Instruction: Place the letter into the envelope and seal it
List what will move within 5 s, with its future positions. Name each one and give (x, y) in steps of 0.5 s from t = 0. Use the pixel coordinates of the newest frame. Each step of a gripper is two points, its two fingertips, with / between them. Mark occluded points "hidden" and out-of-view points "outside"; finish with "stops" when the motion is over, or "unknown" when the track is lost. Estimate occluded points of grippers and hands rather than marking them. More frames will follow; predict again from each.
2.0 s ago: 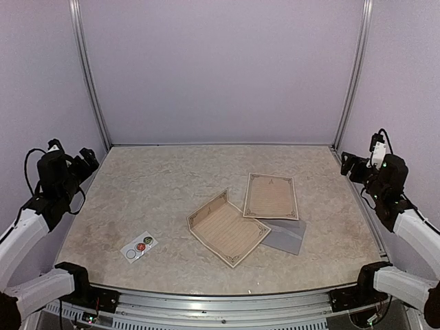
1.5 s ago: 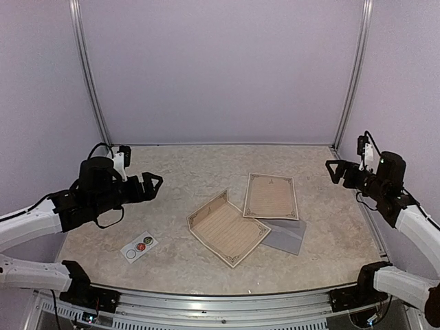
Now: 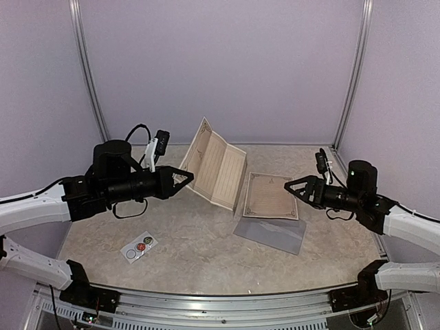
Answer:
creased tri-fold letter sheet: (214, 167) (220, 146) (226, 132) (237, 131) (276, 148) (260, 139) (202, 149) (210, 152) (217, 155) (224, 156) (227, 157)
robot's left gripper: (192, 176)/(193, 176) (197, 159)/(197, 159) (188, 143)/(188, 143) (195, 145)/(195, 145) (185, 145)/(189, 143) (168, 160)/(181, 150) (193, 181)/(207, 174) (192, 171)/(195, 168) (195, 169)/(191, 167) (210, 160)/(203, 158) (214, 157)/(207, 157)
robot's right gripper: (285, 186)/(295, 192) (271, 180)/(274, 186) (272, 165)/(266, 169) (279, 152)/(274, 152) (283, 146)/(283, 146) (266, 138)/(266, 138) (228, 157)/(228, 157) (228, 158)/(228, 158) (230, 162)/(230, 162) (230, 165)/(230, 165) (229, 167)/(228, 167)

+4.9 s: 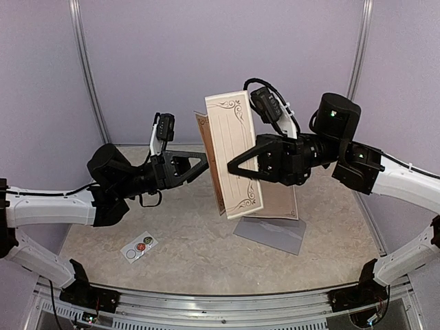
creased tri-fold letter sheet: (229, 157) (222, 157) (216, 159) (204, 167) (193, 175) (185, 174) (188, 174) (201, 173) (209, 170) (213, 168) (218, 173)
robot's left gripper: (214, 158)/(208, 157) (213, 159)/(204, 158) (207, 160)/(205, 159) (203, 161)/(203, 161) (198, 165)/(198, 165) (194, 163)/(194, 163) (197, 164)/(197, 164) (197, 168)/(198, 167) (164, 165)/(168, 158) (201, 171)/(201, 170) (208, 163)/(204, 163)
robot's right gripper: (229, 167)/(229, 167) (227, 168)/(227, 168) (227, 166)/(226, 166) (222, 168)/(222, 168) (239, 146)/(247, 144) (240, 157)/(245, 154) (206, 169)/(220, 163) (204, 171)/(204, 171) (218, 168)/(218, 168) (211, 166)/(211, 166) (209, 176)/(209, 176)

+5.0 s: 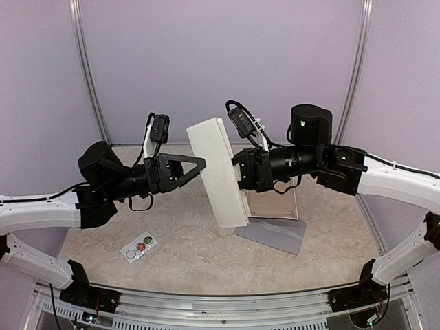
creased tri-fold letter sheet: (219, 173) (218, 176) (216, 179) (217, 183) (214, 186) (209, 190) (206, 190) (206, 190) (206, 190) (195, 182) (191, 180)
uncreased ornate letter sheet: (271, 196) (271, 196) (271, 196) (271, 196) (271, 196) (271, 196) (271, 196) (268, 196) (262, 197) (254, 199) (254, 199)
grey envelope: (271, 232) (271, 232) (271, 232) (271, 232) (271, 232) (271, 232) (271, 232) (264, 233) (253, 234) (214, 247) (216, 242)
robot's left gripper: (208, 162)/(204, 162) (205, 161)/(205, 161) (201, 162)/(201, 162) (207, 167)/(206, 166) (211, 178)/(212, 178) (204, 184)/(204, 184) (202, 184)/(202, 184) (202, 185)/(202, 185) (202, 185)/(202, 184) (192, 177)/(192, 177) (186, 174)/(186, 174)
robot's right gripper: (209, 177)/(209, 177) (212, 183)/(213, 181) (246, 173)/(246, 168) (225, 186)/(225, 186) (250, 173)/(261, 177) (293, 208)/(309, 216) (293, 215)/(307, 219) (290, 227)/(297, 229) (279, 235)/(280, 235) (244, 250)/(244, 250) (246, 231)/(246, 231)

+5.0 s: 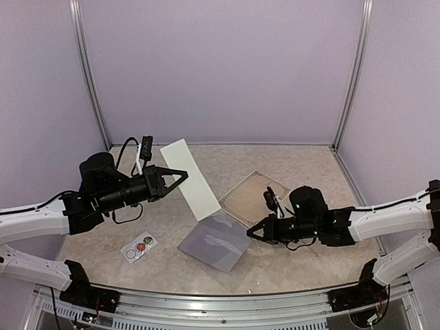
creased tri-fold letter sheet: (190, 180) (202, 190) (216, 203) (229, 214) (235, 223) (235, 231) (235, 239) (232, 244) (228, 245) stops
grey envelope: (216, 241) (217, 252) (217, 252) (217, 252) (217, 252) (218, 251) (219, 251) stops
robot's left gripper: (186, 174)/(186, 174) (197, 183)/(197, 183) (212, 197)/(212, 197) (205, 212)/(213, 208) (196, 256)/(207, 248) (195, 266)/(206, 258) (203, 266)/(209, 261) (205, 267)/(209, 264) (207, 266)/(212, 263) (197, 259)/(206, 253) (202, 256)/(209, 252)
robot's right gripper: (248, 233)/(248, 233) (236, 218)/(251, 221) (219, 196)/(223, 195) (226, 204)/(227, 204) (233, 222)/(233, 222) (235, 228)/(235, 228) (237, 235)/(237, 235) (230, 243)/(230, 243) (224, 244)/(227, 244) (226, 237)/(237, 234) (222, 245)/(235, 242)

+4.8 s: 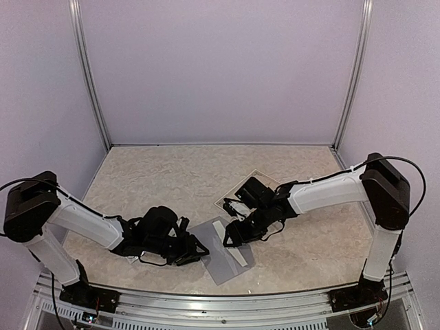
uncreased ornate letter sheet: (254, 199) (254, 199) (254, 199) (254, 199) (254, 199) (253, 198) (253, 197) (252, 194) (256, 157) (257, 123) (246, 114)
robot's left gripper: (199, 257)/(208, 252) (203, 256)/(210, 252) (202, 254)/(209, 250) (201, 201)/(215, 195) (228, 195)/(239, 193) (230, 204)/(240, 202) (230, 204)/(239, 202) (230, 204)/(239, 202) (218, 201)/(229, 199) (209, 156)/(223, 146) (225, 145)/(227, 142)
robot's right gripper: (224, 245)/(237, 241) (217, 248)/(230, 244) (213, 249)/(227, 244) (256, 190)/(273, 189) (287, 182)/(300, 185) (286, 184)/(296, 188) (279, 185)/(288, 189) (267, 186)/(274, 189) (271, 168)/(272, 169) (281, 113)/(281, 113) (279, 109)/(279, 111)

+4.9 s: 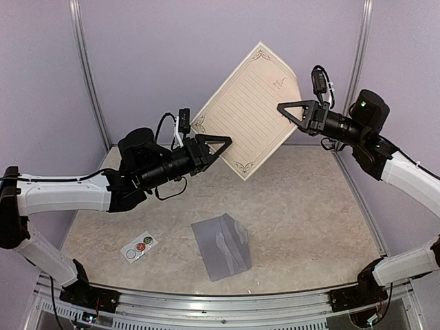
uncreased ornate letter sheet: (249, 111) (229, 134) (217, 150) (215, 159) (220, 156) (222, 163) (224, 198) (219, 234) (213, 245) (216, 245) (225, 242)
robot's left gripper: (225, 146)/(230, 140) (206, 149)/(206, 149) (203, 165)/(203, 165) (203, 158)/(203, 158) (203, 160)/(203, 161) (194, 168)/(194, 168) (190, 213)/(191, 213) (199, 240)/(199, 240) (200, 249)/(200, 249) (195, 251)/(196, 251) (195, 250)/(196, 250)
robot's right gripper: (278, 107)/(278, 107) (288, 120)/(290, 124) (274, 141)/(275, 144) (263, 161)/(257, 163) (265, 159)/(255, 161) (263, 160)/(262, 160) (261, 186)/(261, 186) (238, 223)/(238, 223) (209, 240)/(222, 238) (221, 212)/(236, 212) (264, 210)/(279, 212)

